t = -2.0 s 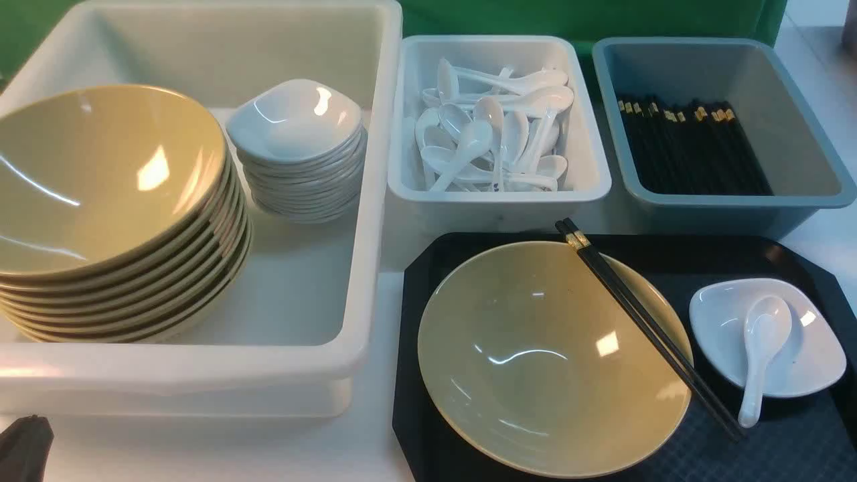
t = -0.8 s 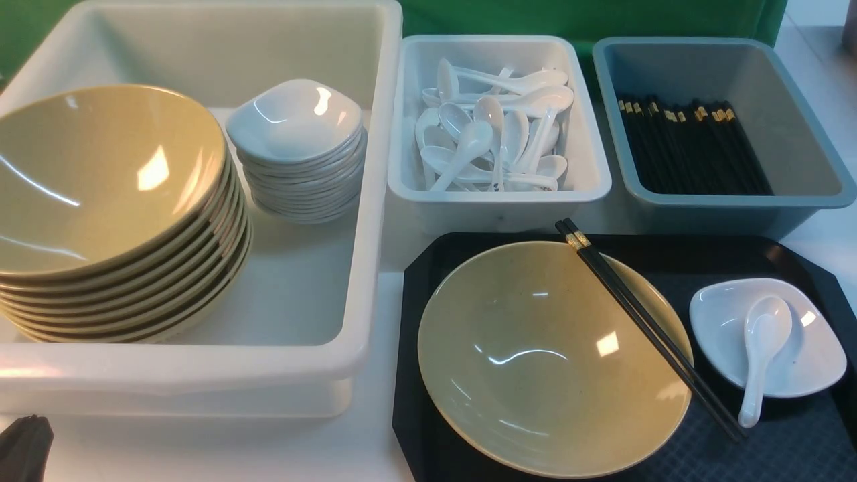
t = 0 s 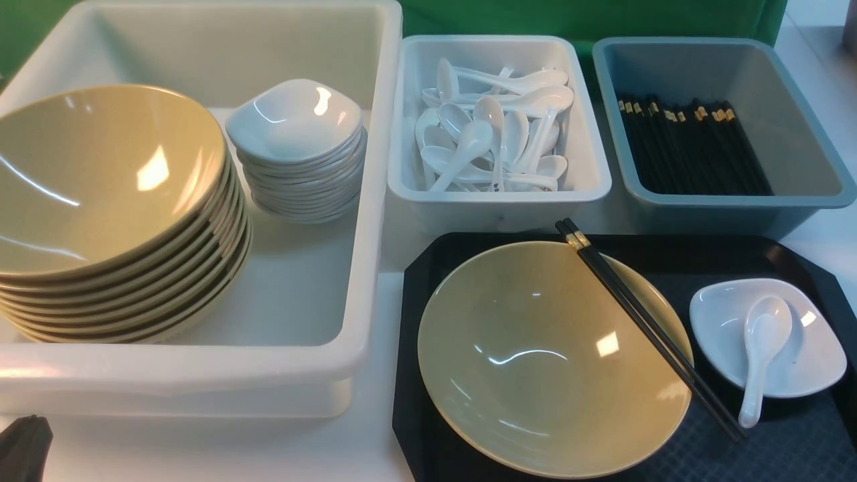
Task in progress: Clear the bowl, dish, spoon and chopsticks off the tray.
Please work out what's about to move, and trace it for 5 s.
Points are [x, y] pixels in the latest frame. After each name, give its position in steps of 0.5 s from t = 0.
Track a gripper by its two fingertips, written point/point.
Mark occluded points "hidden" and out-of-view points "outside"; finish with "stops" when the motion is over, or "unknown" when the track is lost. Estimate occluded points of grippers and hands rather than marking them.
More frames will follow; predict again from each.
black chopsticks: [651, 331] [651, 331] [651, 331] [651, 331] [651, 331] [651, 331] [650, 329] [648, 318] [672, 204] [702, 64] [684, 145]
robot's left gripper: [39, 434]/[39, 434] [77, 392]/[77, 392] [26, 336]/[26, 336] [21, 261]/[21, 261] [306, 301]/[306, 301] [408, 350]/[408, 350] [395, 387]/[395, 387] [395, 391]/[395, 391] [535, 211]/[535, 211] [601, 148]/[601, 148] [599, 124]/[599, 124]
robot's right gripper: outside outside outside outside [700, 328]/[703, 325] [623, 303]/[657, 271] [597, 320]/[633, 290] [604, 302]/[617, 293] [647, 130]/[662, 122] [677, 11]/[693, 9] [669, 79]/[697, 79]

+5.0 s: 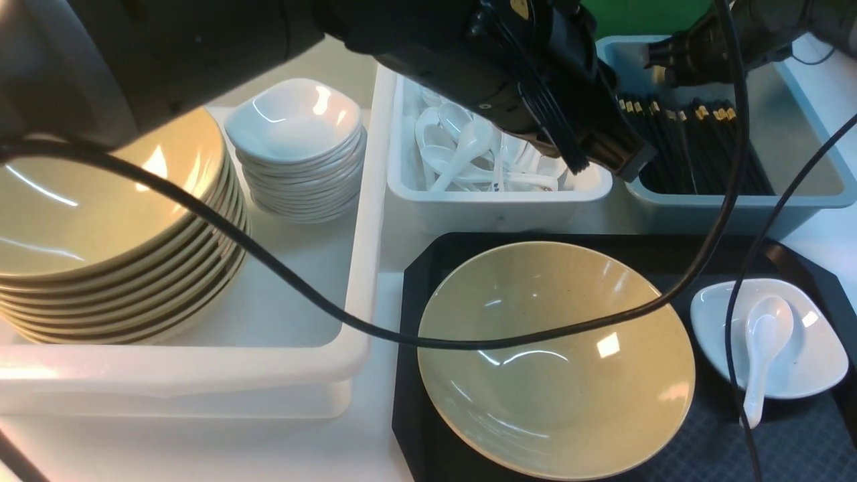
white soup spoon: [762, 355] [762, 355] [762, 355] [760, 359] [757, 366] [753, 373] [700, 239] [633, 70] [525, 70] [498, 127] [498, 127]
robot's left gripper: [599, 124]/[599, 124] [520, 95]/[520, 95] [431, 266]/[431, 266] [424, 316]/[424, 316] [416, 334]/[416, 334] [424, 315]/[424, 315] [371, 337]/[371, 337] [215, 300]/[215, 300] [323, 163]/[323, 163] [396, 203]/[396, 203] [469, 246]/[489, 260]
robot's right gripper: [669, 79]/[697, 79] [752, 57]/[806, 46] [814, 288]/outside [742, 336]/[798, 342] [730, 354]/[784, 365] [729, 367]/[771, 374] [735, 303]/[761, 301] [605, 78]/[629, 74] [502, 39]/[535, 40] [549, 20]/[595, 3] [744, 180]/[770, 163]

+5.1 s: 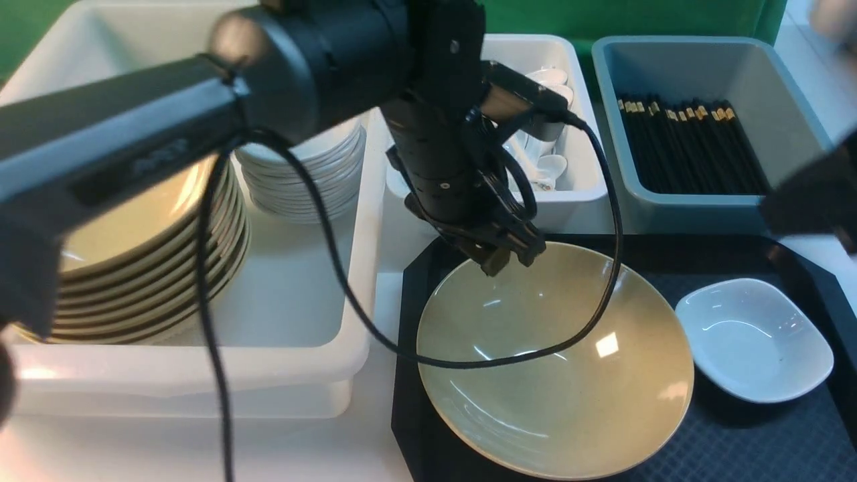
large tan bowl: [556, 359] [556, 359] [536, 316] [225, 86] [54, 112] [78, 169] stops
small white dish: [754, 340] [754, 340] [754, 340] [754, 340] [754, 340] [754, 340] [754, 340] [754, 340] [754, 340] [743, 330] [622, 234]
robot's left gripper: [469, 244]/[497, 264] [452, 271]/[486, 295] [471, 223]/[472, 223] [82, 35]/[84, 35] outside outside outside [466, 193]/[523, 216] [667, 283]/[719, 311] [685, 327]/[713, 341] [638, 137]/[639, 137]
robot's right gripper: [769, 212]/[793, 196] [814, 265]/[837, 246] [805, 256]/[827, 237] [672, 174]/[674, 170] [575, 228]/[576, 224] [576, 230]/[578, 226] [602, 219]/[604, 214] [846, 210]/[853, 204] outside outside outside

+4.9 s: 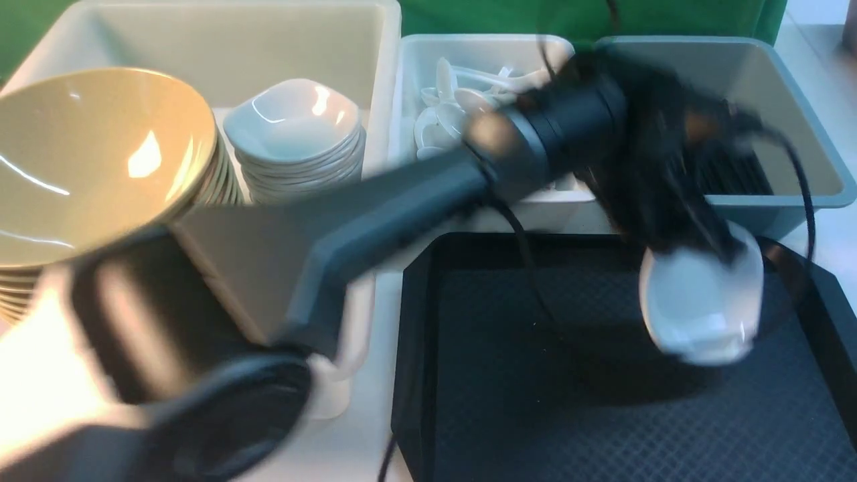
small white dish: [700, 291] [308, 5] [285, 55] [277, 110] [286, 114] [295, 118] stops
robot's left gripper: [670, 237]/[672, 237] outside [239, 35]/[240, 35] [210, 68]/[255, 75] outside [42, 109]/[42, 109] outside outside stops
robot's right gripper: outside [673, 267]/[679, 258] [594, 286]/[599, 277] [592, 259]/[598, 250] [601, 249]/[607, 239] [628, 236]/[635, 224] [787, 205]/[798, 190] [837, 226]/[850, 208] [834, 231]/[849, 210] outside outside

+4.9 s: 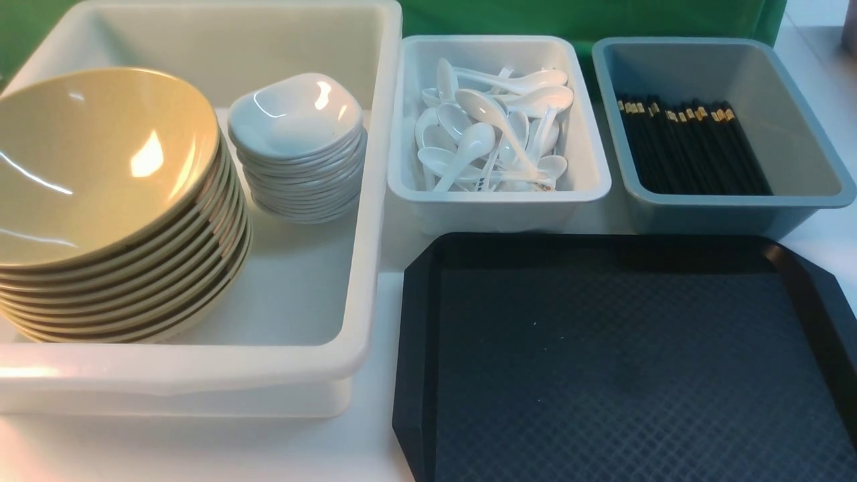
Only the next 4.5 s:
robot's left gripper: outside outside outside outside outside [39, 434]/[39, 434] stops

